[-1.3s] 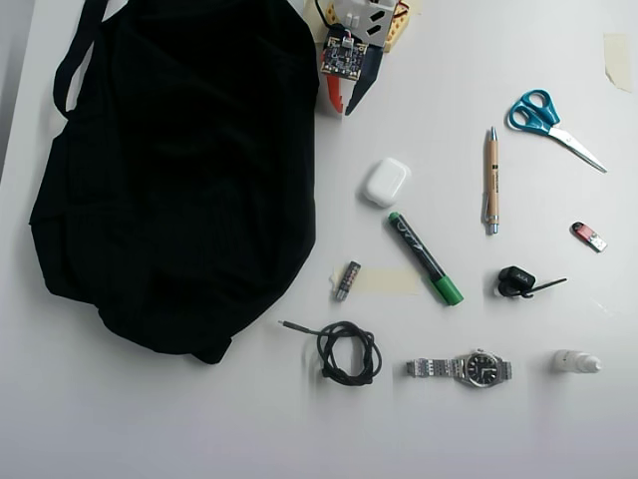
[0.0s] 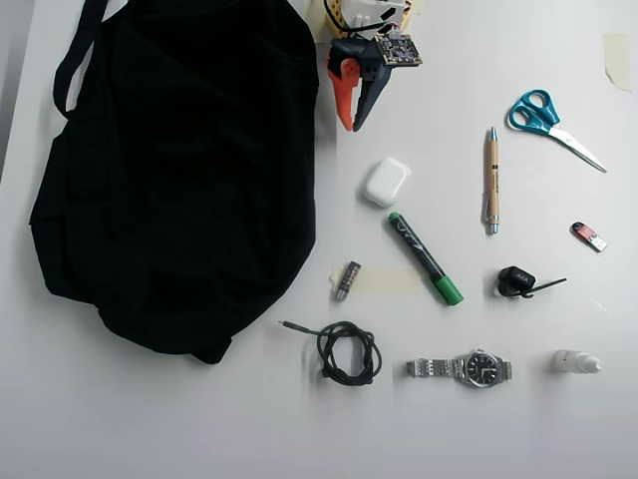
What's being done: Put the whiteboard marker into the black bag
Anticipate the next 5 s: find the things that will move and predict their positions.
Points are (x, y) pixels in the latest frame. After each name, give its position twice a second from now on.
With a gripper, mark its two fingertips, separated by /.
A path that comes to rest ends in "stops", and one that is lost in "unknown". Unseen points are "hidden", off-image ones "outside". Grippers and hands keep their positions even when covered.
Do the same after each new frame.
green and black whiteboard marker: (426, 258) (426, 258) (426, 258) (426, 258) (426, 258) (426, 258) (426, 258) (426, 258) (426, 258) (428, 257) (415, 236)
gripper: (346, 135)/(346, 135) (344, 125)/(349, 126) (345, 142)/(351, 143) (388, 191)/(395, 189) (427, 192)/(438, 187) (427, 198)/(436, 189) (426, 239)/(436, 228) (430, 247)/(446, 228) (429, 247)/(448, 230) (426, 248)/(439, 237) (419, 242)/(424, 238)

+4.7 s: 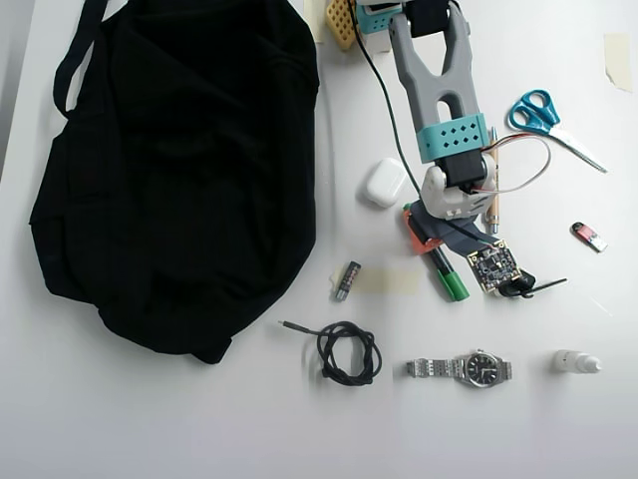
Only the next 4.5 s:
green and black whiteboard marker: (436, 252) (401, 226) (284, 208) (225, 210) stops
gripper: (426, 248)/(431, 244) (396, 223)/(402, 219) (289, 201)/(297, 201) (227, 171)/(259, 180) (338, 107)/(359, 110) (346, 113)/(355, 113) (347, 117)/(348, 117) stops

